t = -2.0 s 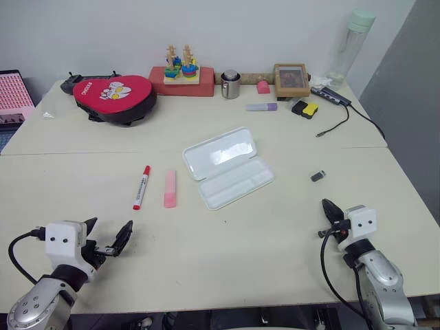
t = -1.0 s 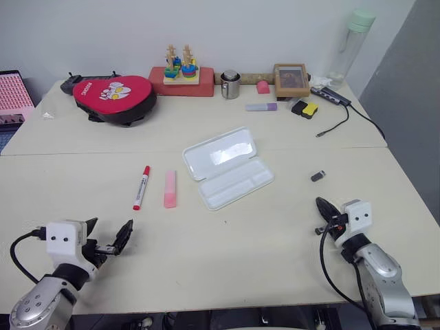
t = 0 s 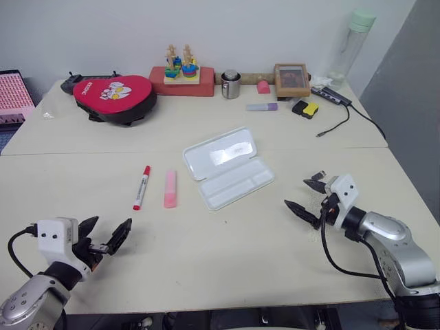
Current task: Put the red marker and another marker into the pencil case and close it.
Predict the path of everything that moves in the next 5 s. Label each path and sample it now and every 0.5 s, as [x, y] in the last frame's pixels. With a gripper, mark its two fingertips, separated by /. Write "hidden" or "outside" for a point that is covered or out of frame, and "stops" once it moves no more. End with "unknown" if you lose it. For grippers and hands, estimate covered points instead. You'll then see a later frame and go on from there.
white plastic pencil case: [228, 168] [228, 168] [228, 168] [231, 168] [234, 167] [238, 167] [226, 188] [227, 192] stops
left gripper: [98, 216]/[131, 219] [118, 211]/[146, 224] [144, 205]/[165, 232] [150, 198]/[171, 226] [154, 197]/[176, 225] [157, 197]/[179, 225] [157, 198]/[179, 226] [158, 197]/[179, 225] [159, 197]/[179, 225] [128, 188]/[157, 203] [104, 181]/[140, 186]
right gripper: [285, 200]/[303, 180] [275, 198]/[285, 174] [264, 197]/[264, 168] [262, 199]/[261, 178] [261, 198]/[261, 185] [261, 197]/[261, 192] [254, 220]/[253, 215] [254, 230]/[252, 218] [258, 237]/[254, 216] [254, 221]/[250, 199] [250, 208]/[247, 186]

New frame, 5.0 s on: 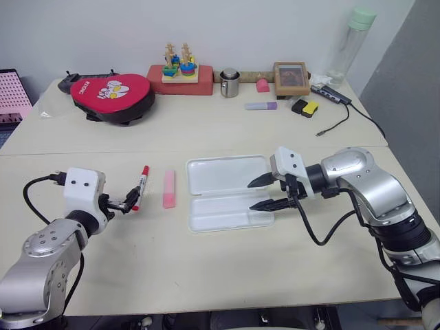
red and white marker: [142, 188] [142, 188] [142, 188] [142, 188] [142, 188] [137, 181] [160, 168] [207, 169] [216, 183] [225, 196] [228, 198]
left gripper: [104, 181]/[140, 186] [103, 181]/[137, 184] [101, 176]/[133, 178] [116, 181]/[138, 182] [131, 186]/[143, 187] [133, 181]/[141, 182] [156, 167]/[163, 171] [201, 163]/[208, 172] [211, 166]/[218, 179] [221, 169]/[228, 186] [163, 135]/[180, 143]
right gripper: [250, 208]/[247, 186] [249, 208]/[247, 186] [250, 207]/[249, 186] [250, 208]/[249, 186] [250, 209]/[249, 187] [252, 210]/[251, 188] [262, 211]/[261, 189] [272, 211]/[271, 190] stops

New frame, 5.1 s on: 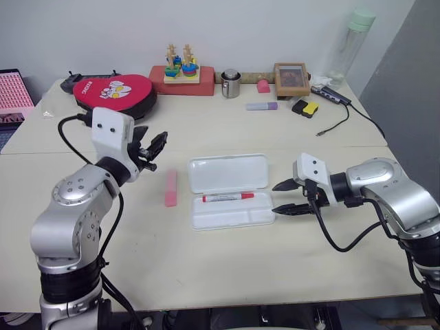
pink highlighter: [170, 189] [170, 189] [170, 189] [170, 189] [168, 184] [166, 166] [201, 157] [220, 204] [224, 213] [223, 216] [223, 218]
left gripper: [148, 126]/[167, 132] [138, 158]/[166, 162] [149, 173]/[177, 174] [158, 182]/[184, 183] [162, 181]/[176, 182] [161, 163]/[175, 168] [201, 149]/[212, 162] [222, 196]/[226, 212] [228, 204]/[231, 220] [225, 198]/[229, 219] [199, 168]/[210, 201]
right gripper: [272, 210]/[272, 190] [272, 210]/[272, 189] [272, 210]/[272, 189] [272, 210]/[272, 189] [272, 210]/[272, 189] [272, 210]/[272, 189] [273, 210]/[273, 189] [275, 209]/[276, 189] [275, 210]/[276, 189] [275, 208]/[276, 188] [277, 201]/[279, 182]

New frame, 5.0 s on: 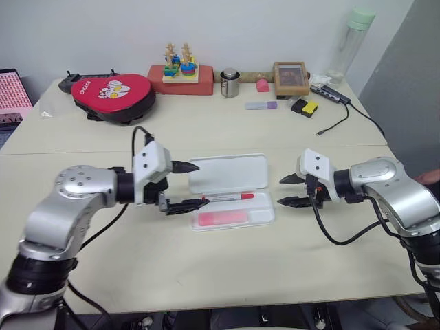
small black USB drive: hidden hidden [318, 176] [318, 176] [317, 174] [312, 170] [312, 169] [312, 173] [298, 184] [275, 196] [268, 206]
left gripper: [199, 168]/[210, 201] [190, 164]/[204, 196] [186, 161]/[204, 192] [190, 162]/[208, 193] [190, 160]/[209, 191] [193, 160]/[212, 190] [194, 161]/[213, 190] [193, 163]/[212, 192] [189, 174]/[206, 204] [185, 181]/[199, 212] [181, 173]/[196, 204]
right gripper: [277, 201]/[279, 182] [297, 189]/[301, 170] [320, 177]/[327, 158] [319, 177]/[326, 162] [317, 176]/[320, 167] [313, 174]/[315, 166] [313, 173]/[315, 165] [313, 177]/[315, 169] [299, 189]/[302, 181] [277, 199]/[280, 187] [272, 206]/[276, 186]

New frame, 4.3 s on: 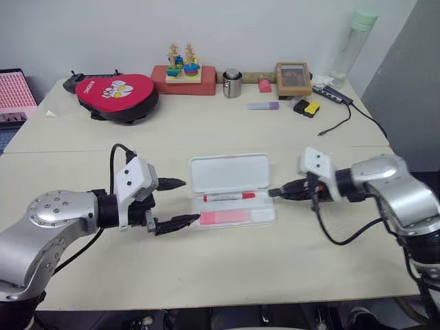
white plastic pencil case: [230, 192] [230, 192] [230, 192] [230, 192] [230, 192] [230, 192] [224, 194] [222, 195] [221, 195] [215, 197] [209, 198]
red and white marker: [228, 197] [228, 197] [228, 197] [228, 197] [228, 197] [228, 197] [222, 199] [220, 200] [219, 200] [214, 201] [209, 204]
pink highlighter: [223, 218] [223, 218] [223, 218] [223, 218] [223, 218] [223, 218] [218, 221] [217, 221] [215, 221] [212, 222] [210, 225]
small black USB drive: [278, 192] [271, 202] [263, 211] [259, 217] [259, 217] [259, 217] [254, 217] [253, 217] [252, 217] [248, 214] [244, 213]
left gripper: [186, 184]/[201, 216] [183, 176]/[198, 207] [179, 168]/[194, 198] [164, 166]/[182, 194] [145, 176]/[165, 204] [147, 178]/[166, 206] [148, 175]/[168, 204] [150, 175]/[170, 203] [151, 177]/[172, 205] [153, 175]/[174, 204] [155, 173]/[175, 202]
right gripper: [279, 196]/[281, 188] [274, 203]/[277, 186] [270, 210]/[274, 185] [269, 205]/[275, 177] [279, 175]/[284, 161] [270, 166]/[270, 160] [261, 163]/[261, 160] [258, 167]/[258, 164] [268, 166]/[268, 163] [246, 164]/[246, 161] [239, 165]/[239, 162]

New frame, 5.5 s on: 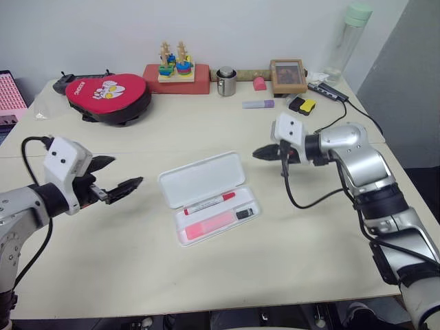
white plastic pencil case: [209, 198] [209, 198] [209, 198] [209, 198] [209, 198] [208, 202] [215, 211] [224, 219] [229, 223] stops
red and white marker: [209, 204] [209, 204] [209, 204] [209, 204] [209, 204] [209, 207] [213, 211] [217, 212] hidden hidden hidden
pink highlighter: [210, 225] [210, 225] [210, 225] [210, 225] [210, 225] [212, 228] [218, 233] [223, 235] [225, 236] [225, 236] hidden
small black USB drive: [244, 213] [244, 213] [244, 213] [244, 213] [244, 213] [246, 214] [251, 215] [256, 219] [260, 222] [260, 222] hidden
left gripper: [115, 159]/[143, 178] [122, 165]/[140, 176] [142, 169]/[151, 175] [164, 171]/[164, 174] [170, 171]/[171, 174] [177, 177]/[178, 181] [196, 186]/[196, 189] [213, 197]/[213, 200] [222, 203]/[221, 205] [230, 209]/[229, 212] [232, 223]/[232, 225]
right gripper: [252, 155]/[253, 153] [256, 168]/[256, 165] [260, 177]/[261, 174] [263, 184]/[264, 181] [263, 183]/[263, 180] [263, 184]/[263, 181] [263, 184]/[263, 181] [272, 185]/[272, 182] [293, 191]/[293, 188] [294, 199]/[294, 196] [289, 195]/[289, 192]

